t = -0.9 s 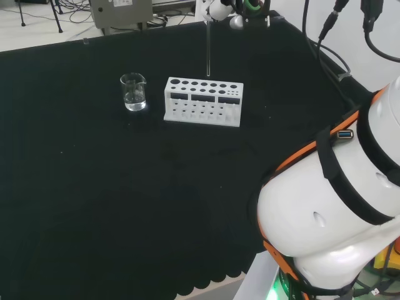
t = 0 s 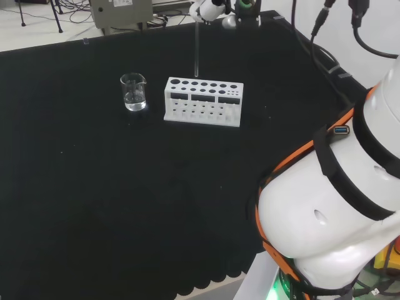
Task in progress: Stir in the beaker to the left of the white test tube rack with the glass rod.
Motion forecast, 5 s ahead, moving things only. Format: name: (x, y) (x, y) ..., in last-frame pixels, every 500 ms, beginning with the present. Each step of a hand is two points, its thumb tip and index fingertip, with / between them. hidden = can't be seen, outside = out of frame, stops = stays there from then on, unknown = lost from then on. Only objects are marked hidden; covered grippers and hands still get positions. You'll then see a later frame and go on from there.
glass rod: (197, 44) (173, 41) (152, 39) (145, 42) (138, 46) (132, 49) (132, 48) (131, 46) (132, 48) (135, 56) (138, 63)
five-fingered robot hand: (196, 17)/(194, 10) (172, 13)/(169, 6) (151, 10)/(149, 3) (144, 11)/(142, 4) (137, 13)/(136, 5) (132, 13)/(131, 6) (132, 12)/(130, 5) (130, 10)/(129, 4) (131, 13)/(129, 6) (134, 23)/(131, 15) (137, 33)/(133, 23)

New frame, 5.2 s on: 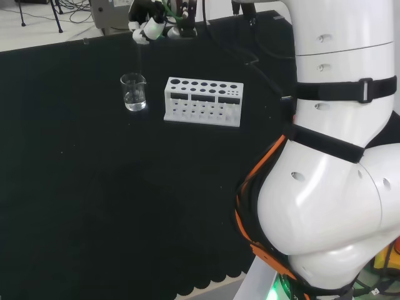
glass rod: (139, 66) (126, 68) (128, 62) (136, 63) (137, 65) (129, 64) (132, 64) (138, 64) (138, 65) (127, 64) (127, 63)
five-fingered robot hand: (138, 37)/(134, 27) (121, 39)/(117, 28) (124, 33)/(120, 23) (135, 33)/(132, 23) (136, 35)/(132, 24) (126, 33)/(122, 22) (130, 34)/(126, 22) (137, 34)/(134, 23) (136, 34)/(133, 23) (124, 33)/(121, 22) (123, 32)/(119, 21)

